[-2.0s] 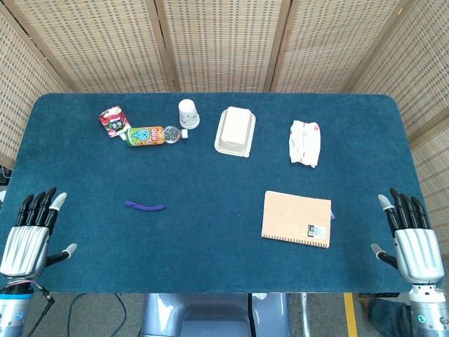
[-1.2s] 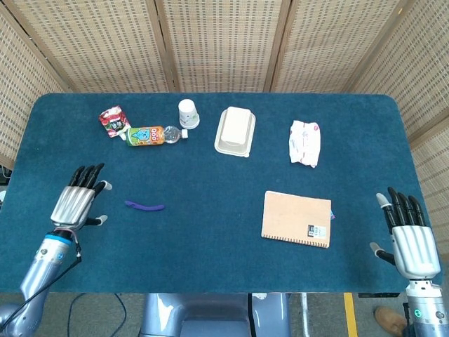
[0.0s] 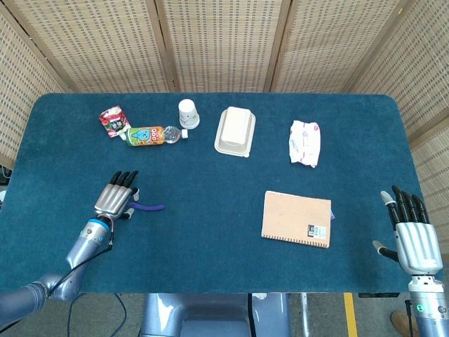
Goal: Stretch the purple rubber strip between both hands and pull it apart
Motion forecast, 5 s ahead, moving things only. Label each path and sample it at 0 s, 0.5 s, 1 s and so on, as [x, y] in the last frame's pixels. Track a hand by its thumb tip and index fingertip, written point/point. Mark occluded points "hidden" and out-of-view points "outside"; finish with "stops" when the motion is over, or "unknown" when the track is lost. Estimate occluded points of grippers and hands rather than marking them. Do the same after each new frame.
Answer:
purple rubber strip: [145, 207] [145, 205] [142, 206] [157, 198] [193, 186] [230, 183] [251, 193] [253, 196] stops
left robot hand: [133, 209]/[136, 200] [133, 205]/[135, 199] [131, 206]/[131, 202] [148, 200]/[147, 196] [184, 188]/[184, 184] [221, 186]/[220, 182] [241, 194]/[241, 190] [244, 197]/[242, 193] [246, 200]/[244, 195] stops
right robot hand: [374, 242]/[382, 192] [375, 242]/[384, 192] [375, 242]/[383, 192] [371, 240]/[378, 190] [362, 231]/[362, 180] [333, 222]/[328, 187] [286, 209]/[279, 183] [271, 206]/[266, 185] [267, 203]/[266, 188] [267, 201]/[269, 194] [267, 200]/[270, 195]

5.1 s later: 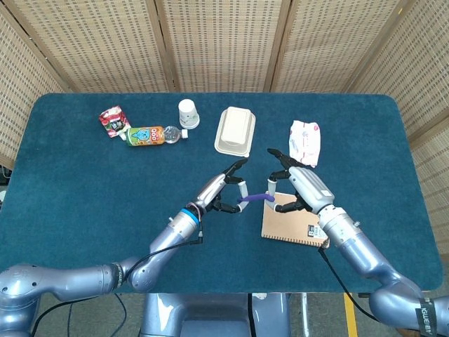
purple rubber strip: [256, 197] [255, 196] [254, 193] [250, 187] [242, 176] [232, 178] [217, 186] [213, 182] [208, 175] [249, 174] [403, 174]
left robot hand: [247, 201]/[246, 197] [244, 198]/[242, 194] [238, 194]/[237, 190] [215, 182]/[213, 178] [174, 167]/[172, 163] [122, 159]/[119, 154] [85, 163]/[82, 159] [60, 158]/[58, 154] [26, 154]/[24, 150] [3, 154]/[0, 150] outside
right robot hand: [267, 200]/[271, 195] [268, 199]/[271, 195] [269, 199]/[273, 195] [282, 196]/[286, 192] [303, 191]/[308, 187] [318, 195]/[325, 193] [324, 201]/[332, 201] [340, 196]/[347, 196] [366, 188]/[373, 187] [396, 182]/[401, 181] [420, 179]/[427, 177]

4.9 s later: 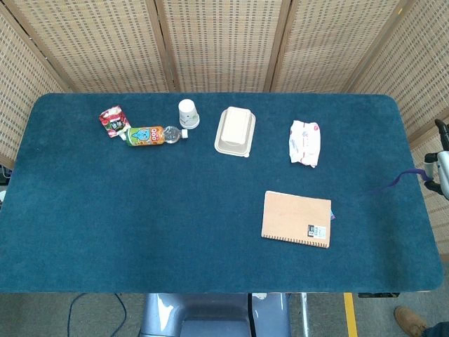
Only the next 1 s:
purple rubber strip: [405, 174] [393, 173] [360, 182]
right robot hand: [423, 179]/[429, 178] [410, 178]/[416, 176] [377, 186]/[383, 185]

